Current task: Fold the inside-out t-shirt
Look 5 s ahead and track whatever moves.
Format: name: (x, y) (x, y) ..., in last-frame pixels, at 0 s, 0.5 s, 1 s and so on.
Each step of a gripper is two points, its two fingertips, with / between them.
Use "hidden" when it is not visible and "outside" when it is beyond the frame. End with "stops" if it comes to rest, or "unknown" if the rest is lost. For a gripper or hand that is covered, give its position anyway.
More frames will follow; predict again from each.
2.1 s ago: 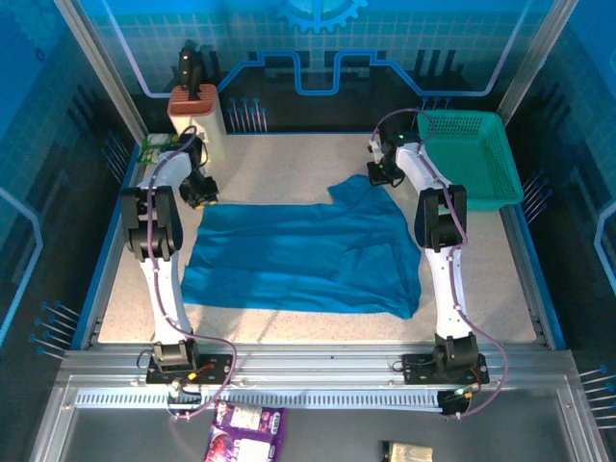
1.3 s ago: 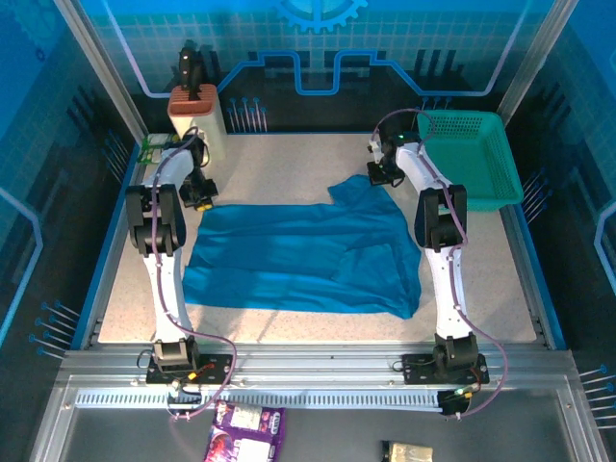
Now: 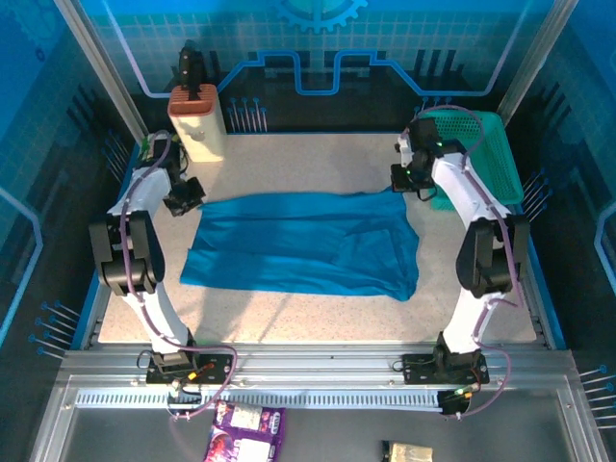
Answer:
blue t-shirt: (307, 244) (306, 251) (304, 259) (304, 259) (304, 259) (304, 259) (304, 259) (304, 260) (303, 262) (304, 260) (300, 244)
robot's left gripper: (196, 206)/(196, 206) (190, 229)/(190, 229) (186, 248)/(191, 242) (233, 235)/(237, 232) (239, 248)/(243, 245) (239, 247)/(243, 245) (250, 240)/(254, 238) (282, 251)/(286, 249) (277, 246)/(282, 244) (230, 246)/(235, 244) (242, 266)/(245, 263)
robot's right gripper: (398, 187)/(398, 187) (404, 229)/(405, 229) (403, 254)/(413, 257) (367, 225)/(379, 226) (358, 230)/(368, 229) (360, 243)/(361, 243) (358, 261)/(372, 260) (377, 268)/(393, 271) (364, 245)/(380, 248) (332, 255)/(349, 258) (329, 206)/(346, 212)

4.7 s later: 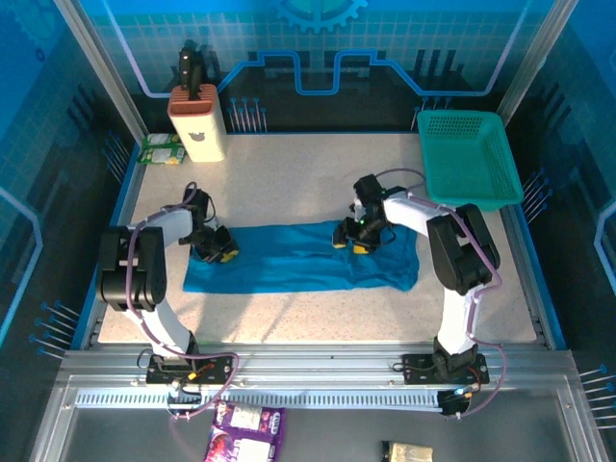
blue t-shirt: (304, 256) (296, 236) (298, 242) (306, 237) (321, 234) (328, 233) (332, 232) (336, 232) stops
robot's left gripper: (232, 257)/(236, 254) (258, 281)/(261, 278) (259, 283)/(263, 280) (268, 299)/(271, 298) (318, 303)/(322, 302) (300, 299)/(302, 298) (295, 307)/(297, 306) (299, 300)/(302, 298) (301, 295)/(304, 294) (314, 296)/(316, 294) (304, 285)/(306, 284)
robot's right gripper: (337, 247)/(354, 251) (315, 184)/(331, 189) (317, 174)/(332, 183) (322, 175)/(332, 186) (319, 160)/(328, 171) (330, 172)/(342, 181) (331, 269)/(346, 276) (343, 260)/(358, 265) (351, 308)/(369, 310) (348, 307)/(363, 309) (349, 312)/(358, 312)

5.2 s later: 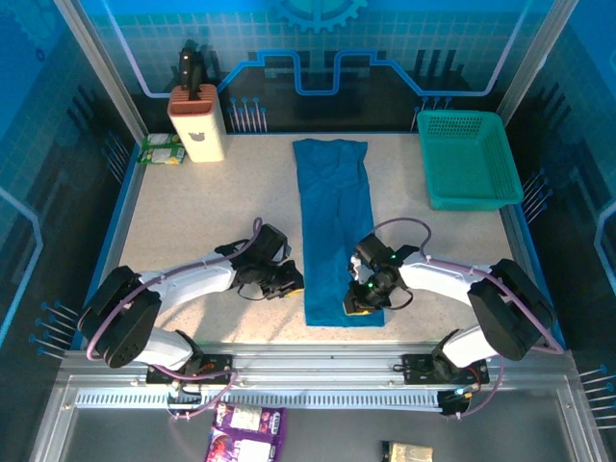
robot's left gripper: (300, 289)/(303, 288) (277, 282)/(280, 280) (273, 283)/(275, 281) (276, 288)/(279, 286) (301, 294)/(304, 292) (325, 317)/(325, 317) (306, 320)/(306, 320) (343, 307)/(344, 307) (345, 326)/(345, 326) (342, 310)/(342, 310) (294, 309)/(296, 308)
robot's right gripper: (348, 312)/(354, 312) (310, 296)/(311, 296) (313, 303)/(314, 303) (348, 322)/(349, 322) (349, 325)/(357, 326) (332, 262)/(338, 264) (325, 254)/(329, 255) (331, 239)/(336, 240) (330, 244)/(333, 245) (340, 219)/(343, 220) (376, 291)/(381, 292)

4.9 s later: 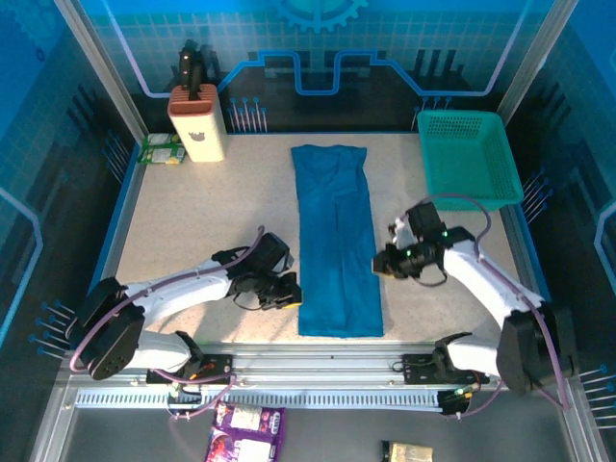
blue t-shirt: (336, 244) (336, 244) (336, 244) (336, 244) (336, 244) (336, 244) (335, 250) (333, 260) (330, 268) (329, 250) (328, 233)
robot's left gripper: (299, 303)/(301, 302) (293, 317)/(297, 316) (295, 322)/(299, 320) (294, 324)/(298, 322) (296, 327)/(304, 324) (300, 332)/(308, 330) (300, 332)/(305, 331) (297, 333)/(297, 333) (285, 364)/(286, 364) (287, 275)/(287, 275) (288, 209)/(289, 209)
robot's right gripper: (373, 269)/(378, 271) (378, 327)/(388, 329) (378, 333)/(388, 335) (374, 330)/(384, 332) (377, 331)/(381, 331) (377, 331)/(381, 332) (377, 331)/(381, 331) (375, 339)/(376, 339) (371, 364)/(372, 364) (372, 282)/(373, 282) (368, 217)/(369, 217)

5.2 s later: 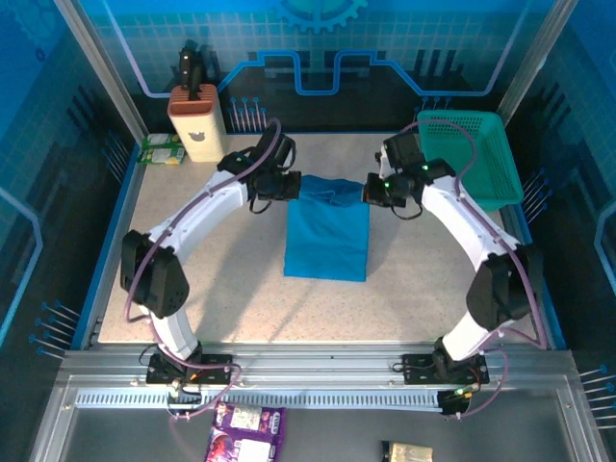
blue t-shirt: (327, 229) (328, 223) (328, 221) (328, 218) (322, 223) (317, 244) (312, 260) (330, 262) (329, 266) stops
robot's left gripper: (291, 191)/(291, 191) (294, 167)/(299, 167) (296, 169)/(303, 169) (306, 185)/(310, 184) (283, 206)/(287, 204) (270, 241)/(275, 239) (264, 272)/(270, 269) (290, 267)/(290, 267) (288, 296)/(288, 296) (292, 248)/(292, 248) (291, 232)/(292, 232)
robot's right gripper: (366, 198)/(366, 198) (360, 172)/(364, 173) (352, 178)/(364, 181) (318, 248)/(328, 250) (357, 227)/(367, 231) (323, 258)/(333, 260) (340, 289)/(351, 291) (357, 273)/(370, 274) (370, 292)/(384, 296) (359, 240)/(371, 246) (357, 234)/(366, 240)

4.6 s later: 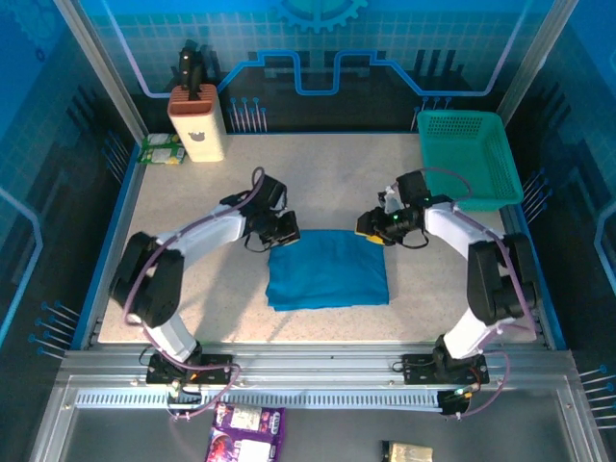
robot's left gripper: (296, 239)/(297, 239) (289, 230)/(289, 230) (287, 227)/(287, 226) (317, 227)/(318, 227) (321, 255)/(322, 255) (321, 265)/(321, 265) stops
robot's right gripper: (356, 232)/(367, 238) (360, 235)/(370, 242) (365, 233)/(374, 239) (374, 232)/(385, 236) (376, 234)/(387, 238) (375, 237)/(387, 241) (381, 259)/(390, 261) (379, 264)/(384, 265) stops

